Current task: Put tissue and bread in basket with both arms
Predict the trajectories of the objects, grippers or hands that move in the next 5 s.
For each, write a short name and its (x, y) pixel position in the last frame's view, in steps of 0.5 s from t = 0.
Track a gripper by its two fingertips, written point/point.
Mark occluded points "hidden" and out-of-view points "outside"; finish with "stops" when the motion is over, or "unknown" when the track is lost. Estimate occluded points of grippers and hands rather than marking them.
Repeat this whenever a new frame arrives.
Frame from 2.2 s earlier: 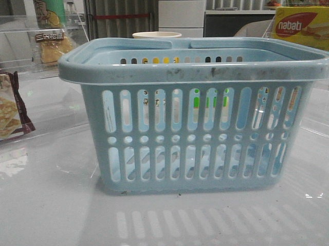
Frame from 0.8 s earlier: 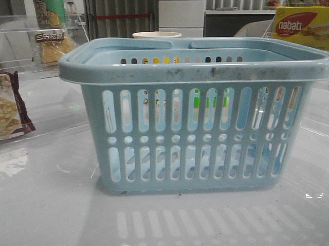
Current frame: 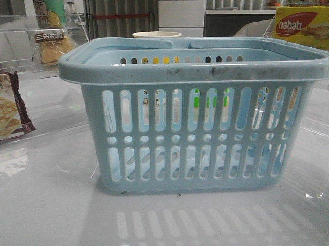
black tissue pack: hidden hidden hidden (325, 43) (324, 28) (321, 4) (224, 18) (241, 131) (217, 140) stops

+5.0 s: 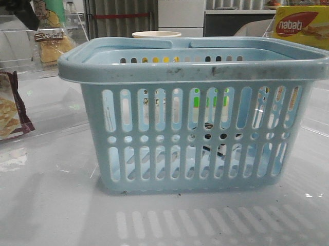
bread in clear wrapper: (53, 48) (54, 48) (55, 47) hidden hidden hidden (175, 132) stops
left gripper: (36, 30)/(39, 22) (43, 37)/(51, 26) (51, 45)/(62, 30) outside outside outside outside outside outside outside outside

